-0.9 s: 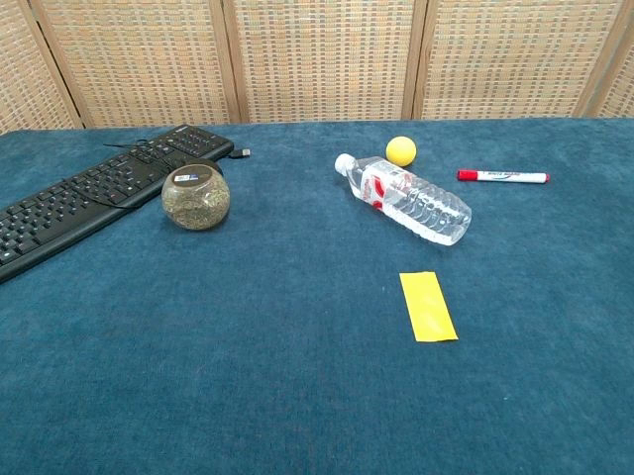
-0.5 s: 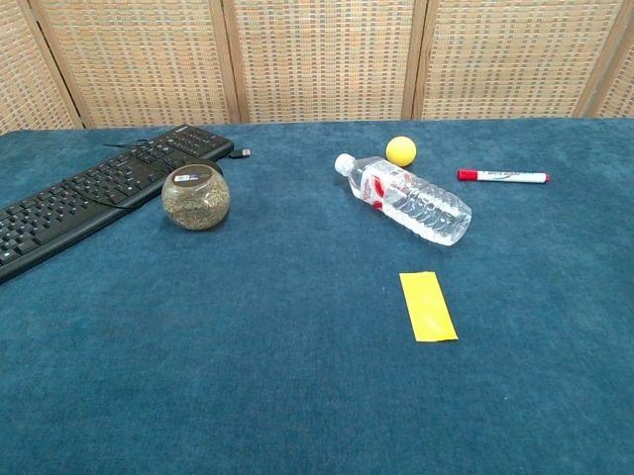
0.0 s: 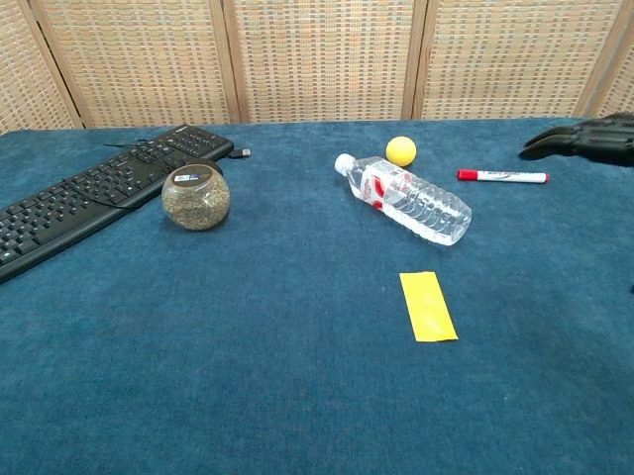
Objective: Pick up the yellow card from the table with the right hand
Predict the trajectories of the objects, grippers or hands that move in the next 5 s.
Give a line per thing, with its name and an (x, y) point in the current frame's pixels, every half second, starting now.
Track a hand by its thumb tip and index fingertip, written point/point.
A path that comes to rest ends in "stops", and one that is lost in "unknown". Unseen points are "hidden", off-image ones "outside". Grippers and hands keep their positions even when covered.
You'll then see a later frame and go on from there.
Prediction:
yellow card: (428, 307) (428, 307) (428, 307) (428, 307) (428, 307) (428, 307) (428, 307) (426, 303) (425, 298) (425, 296) (406, 217)
right robot hand: (632, 289)/(520, 156) (469, 314)/(380, 232) (442, 336)/(360, 267) (446, 347)/(369, 282) (447, 347)/(375, 280) (451, 343)/(377, 277) (448, 344)/(377, 280) (437, 335)/(383, 286) (430, 318)/(406, 299) (424, 311)/(417, 304) (399, 205)/(394, 197)

